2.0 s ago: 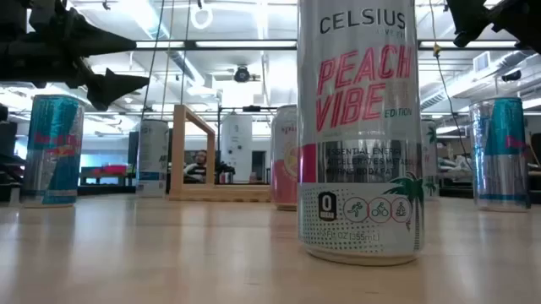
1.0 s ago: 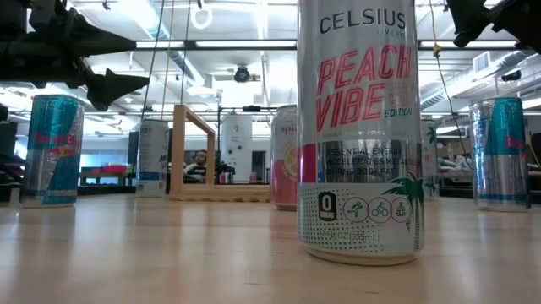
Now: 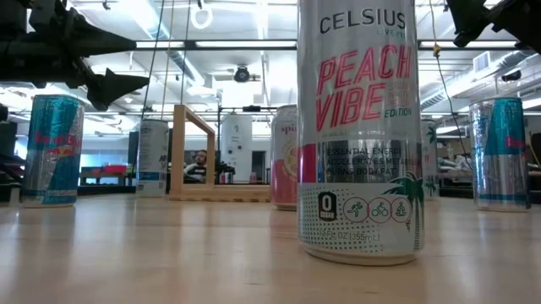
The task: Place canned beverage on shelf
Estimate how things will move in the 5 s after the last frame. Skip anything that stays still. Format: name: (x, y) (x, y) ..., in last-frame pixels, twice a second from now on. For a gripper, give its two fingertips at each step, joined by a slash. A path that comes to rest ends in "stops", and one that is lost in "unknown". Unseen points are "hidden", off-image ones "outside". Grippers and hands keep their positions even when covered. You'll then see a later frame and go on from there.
robot's left gripper: (149, 83)/(137, 50) (149, 83)/(137, 51) (148, 80)/(128, 51) (147, 83)/(123, 54) (147, 87)/(123, 55) (147, 86)/(123, 52) (151, 67)/(144, 40) (142, 57)/(155, 44) (144, 92)/(166, 89) (152, 121)/(178, 117) (151, 129)/(178, 126)

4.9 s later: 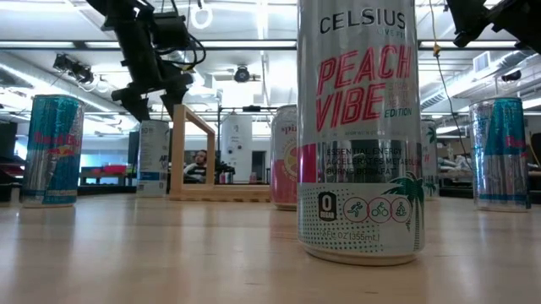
white and blue Celsius Arctic Vibe can: (152, 159) (152, 159) (152, 159) (152, 159) (152, 159) (152, 159) (155, 142) (169, 113) (195, 101) (221, 90) (233, 98)
robot's left gripper: (151, 129)/(179, 126) (143, 130)/(169, 130) (141, 140)/(166, 142) (144, 140)/(162, 142) (147, 141)/(162, 142) (148, 141)/(161, 142) (147, 131)/(160, 132) (160, 76)/(173, 73) (185, 51)/(196, 46) (220, 71)/(227, 68) (238, 89)/(236, 89)

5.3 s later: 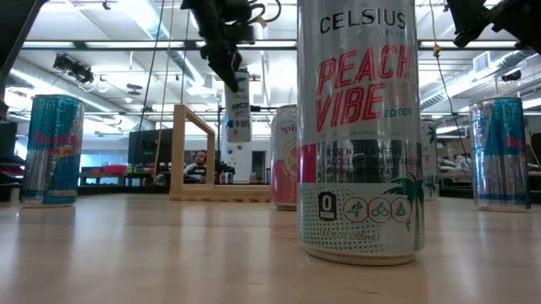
white and blue Celsius Arctic Vibe can: (238, 106) (229, 121) (231, 143) (234, 153) (236, 158) stops
robot's left gripper: (240, 91)/(236, 91) (232, 109)/(230, 107) (234, 131)/(234, 127) (237, 139)/(239, 136) (236, 146)/(238, 143) (229, 148)/(233, 144) (235, 139)/(239, 135) (232, 139)/(235, 134) (229, 138)/(235, 134) (229, 138)/(232, 135) (234, 137)/(230, 134)

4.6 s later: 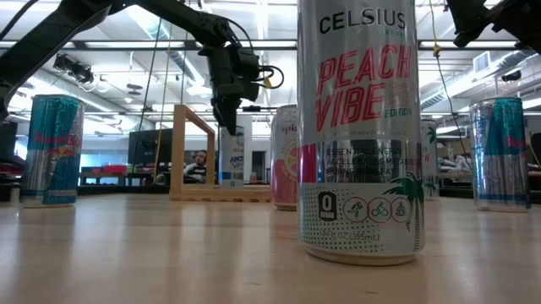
robot's left gripper: (230, 138)/(232, 135) (235, 137)/(230, 134) (235, 136)/(230, 134) (236, 136)/(230, 135) (240, 136)/(233, 135) (240, 124)/(234, 123) (235, 103)/(237, 98) (221, 83)/(218, 72) (199, 42)/(195, 24) (190, 23)/(185, 1) (191, 24)/(184, 2)

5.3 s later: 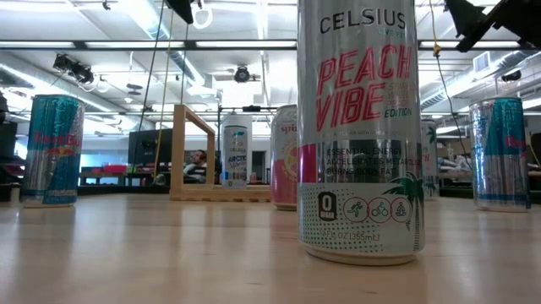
robot's right gripper: outside outside/(424, 34) (421, 18)/(422, 47) (418, 30)/(430, 48) (409, 53)/(429, 62) (400, 95)/(423, 100) (404, 121)/(429, 122) (405, 134)/(431, 134) (414, 139)/(430, 138) (415, 135)/(430, 136) (411, 100)/(425, 102)

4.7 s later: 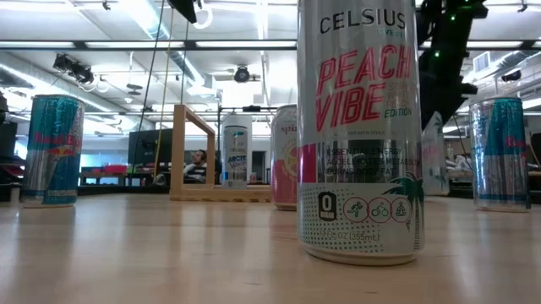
white and pink Celsius can with palm tree: (431, 153) hidden hidden hidden hidden (287, 136) (281, 144) (277, 151) (277, 155) stops
robot's right gripper: (420, 129)/(435, 130) (402, 81)/(416, 84) (367, 44)/(380, 49) (331, 74)/(341, 77) (319, 103)/(327, 105) (299, 109)/(306, 112) (282, 121)/(289, 123) (279, 132)/(287, 133) (279, 133)/(286, 135) (277, 138)/(285, 140) (277, 139)/(286, 141)

